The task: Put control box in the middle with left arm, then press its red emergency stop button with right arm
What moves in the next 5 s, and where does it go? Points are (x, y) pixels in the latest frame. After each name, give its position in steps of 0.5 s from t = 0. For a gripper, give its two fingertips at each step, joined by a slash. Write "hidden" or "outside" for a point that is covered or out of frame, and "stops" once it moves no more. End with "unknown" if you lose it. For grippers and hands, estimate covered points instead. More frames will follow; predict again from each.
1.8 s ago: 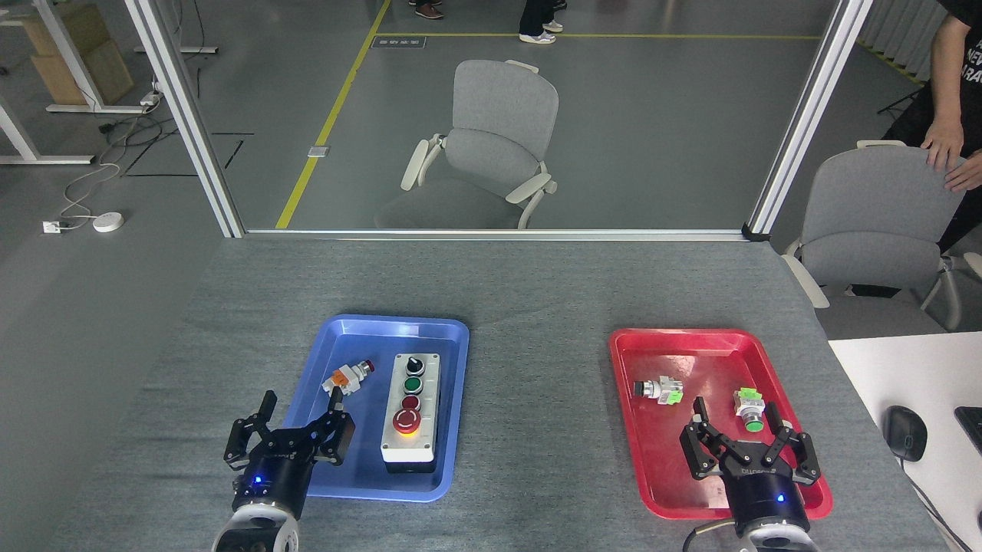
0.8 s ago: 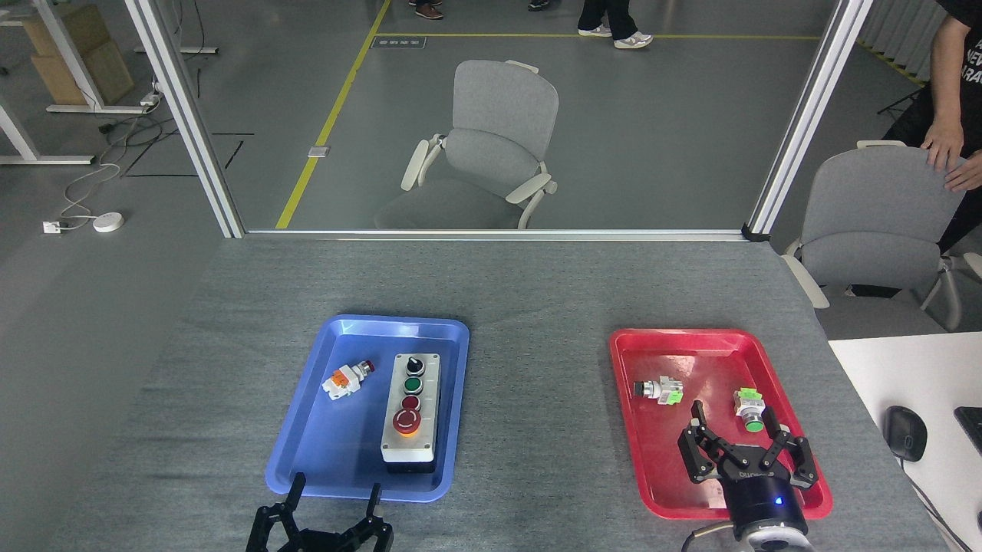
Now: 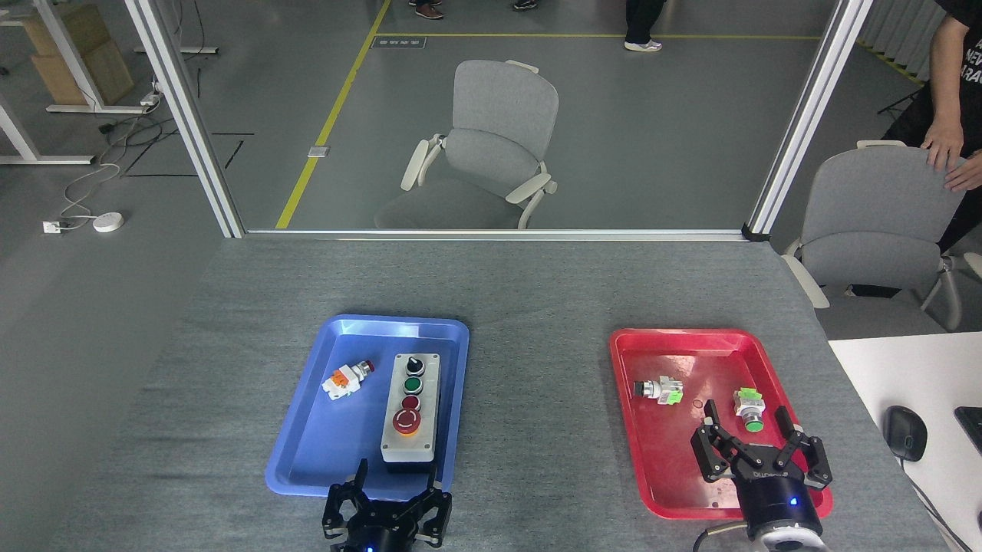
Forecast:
white control box with buttons: (411, 411) (411, 410) (412, 405) (413, 400) (412, 397) (410, 392) (404, 379) (426, 356) (496, 362) (544, 389) (544, 407)
robot's left gripper: (364, 461)/(426, 464) (382, 457)/(442, 460) (383, 446)/(442, 449) (379, 442)/(437, 444) (371, 429)/(428, 429) (375, 417)/(425, 414) (397, 399)/(398, 398) (387, 361)/(387, 361) (504, 372)/(504, 372) (538, 410)/(538, 410) (531, 423)/(531, 423)
robot's right gripper: (774, 406)/(709, 402) (773, 405)/(709, 402) (777, 406)/(712, 402) (770, 408)/(705, 403) (763, 414)/(698, 409) (764, 414)/(699, 410) (765, 413)/(700, 410) (766, 413)/(701, 410) (763, 414)/(698, 410) (761, 414)/(696, 411) (755, 415)/(691, 411)

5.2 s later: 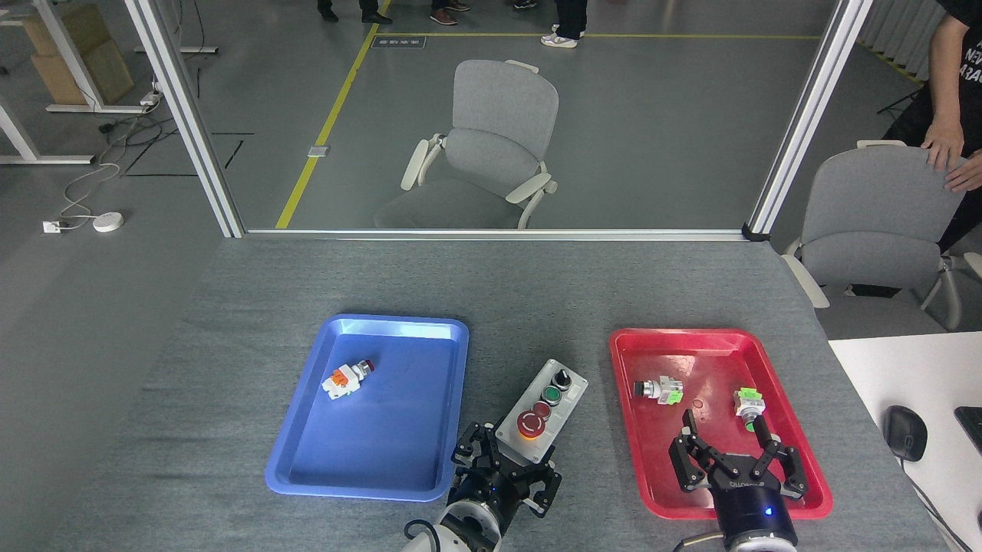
robot's left gripper: (523, 422)/(537, 430) (502, 416)/(550, 442) (510, 424)/(564, 452) (468, 453)/(526, 476) (276, 397)/(339, 398) (202, 362)/(263, 347) (210, 364)/(270, 348) (208, 365)/(268, 350) (233, 385)/(291, 370) (245, 389)/(302, 374) (245, 389)/(302, 373)
robot's right gripper: (753, 415)/(689, 411) (748, 412)/(684, 409) (743, 411)/(680, 409) (706, 405)/(656, 407) (617, 403)/(617, 403) (554, 421)/(554, 421) (547, 436)/(547, 436) (630, 383)/(607, 387) (736, 386)/(671, 386) (768, 393)/(701, 391) (773, 397)/(706, 394)

